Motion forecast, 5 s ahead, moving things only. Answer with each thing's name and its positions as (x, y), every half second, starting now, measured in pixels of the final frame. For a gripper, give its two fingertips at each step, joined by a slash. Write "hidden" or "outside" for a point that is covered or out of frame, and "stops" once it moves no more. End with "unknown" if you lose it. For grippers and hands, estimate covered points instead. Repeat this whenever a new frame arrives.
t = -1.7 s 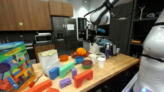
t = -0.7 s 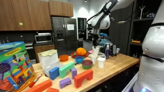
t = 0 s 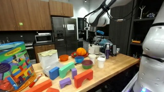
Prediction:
white paper cup with red logo: (92, 49) (92, 49) (91, 49) (91, 49) (93, 50) (97, 53) (101, 56) (99, 55) (95, 51) (91, 47) (96, 48)
white paper cup: (92, 59) (92, 59) (92, 59) (92, 59) (92, 59) (90, 59) stops
gripper: (91, 47)/(91, 47) (89, 46)/(89, 46) (90, 46)/(90, 46) (90, 47)/(90, 47) (91, 48)/(91, 48) (96, 51)/(96, 51) (100, 55)/(100, 55) (102, 56)/(102, 56) (91, 47)/(91, 47) (90, 45)/(90, 45) (95, 45)/(95, 45)

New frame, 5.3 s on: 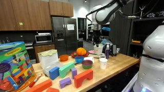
white paper cup with red logo: (98, 49) (102, 52) (104, 53) (104, 53) (104, 54) (103, 55) (103, 56) (103, 57) (103, 59) (102, 61) (102, 63)
gripper: (97, 47)/(98, 47) (101, 50)/(101, 50) (102, 51)/(102, 51) (102, 51)/(102, 51) (102, 52)/(102, 52) (100, 53)/(101, 53) (100, 54)/(101, 54) (100, 55)/(101, 55) (100, 56)/(102, 57) (97, 53)/(102, 56) (94, 49)/(99, 53)

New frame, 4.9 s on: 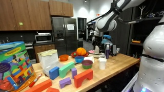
gripper: (94, 50)/(100, 53) (91, 49)/(95, 53) (90, 52)/(94, 55) (90, 52)/(93, 56) (90, 53)/(93, 56) (91, 53)/(94, 57) (91, 53)/(95, 58) (92, 53)/(95, 58) (91, 54)/(95, 58) stops

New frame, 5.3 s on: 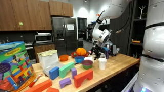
white paper cup: (89, 60) (89, 60) (88, 60) (89, 59) (89, 59) (89, 57) (89, 56) (92, 55) (92, 55) (93, 54) (93, 52)
gripper: (91, 55)/(95, 60) (90, 57)/(93, 60) (91, 58)/(91, 59) (90, 58)/(91, 58) (90, 57)/(91, 58) (90, 55)/(90, 55) (90, 53)/(91, 53) (92, 53)/(93, 53) (93, 52)/(94, 53) (93, 52)/(93, 52) (94, 51)/(95, 51)

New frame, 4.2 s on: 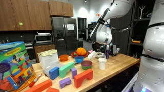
white paper cup: (93, 55) (93, 53) (93, 52) (94, 50) (94, 50) (94, 49) (97, 45) (100, 34) (100, 30) (99, 31) (100, 35)
gripper: (93, 52)/(94, 53) (93, 52)/(93, 52) (95, 49)/(95, 49) (94, 46)/(95, 47) (94, 47)/(95, 47) (95, 45)/(95, 45) (96, 42)/(97, 42) (99, 30)/(100, 30) (100, 24)/(101, 24) (97, 27)/(98, 28) (96, 32)/(96, 32)

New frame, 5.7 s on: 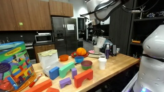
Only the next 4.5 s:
white paper cup: (101, 42) (104, 47) (107, 50) (107, 52) (105, 52) (104, 53) (104, 53) (104, 55) stops
gripper: (99, 39)/(100, 39) (102, 44)/(103, 44) (104, 47)/(105, 47) (104, 49)/(104, 49) (102, 48)/(103, 48) (101, 48)/(102, 48) (101, 50)/(102, 50) (101, 51)/(102, 51) (101, 51)/(102, 51) (101, 52)/(101, 52)

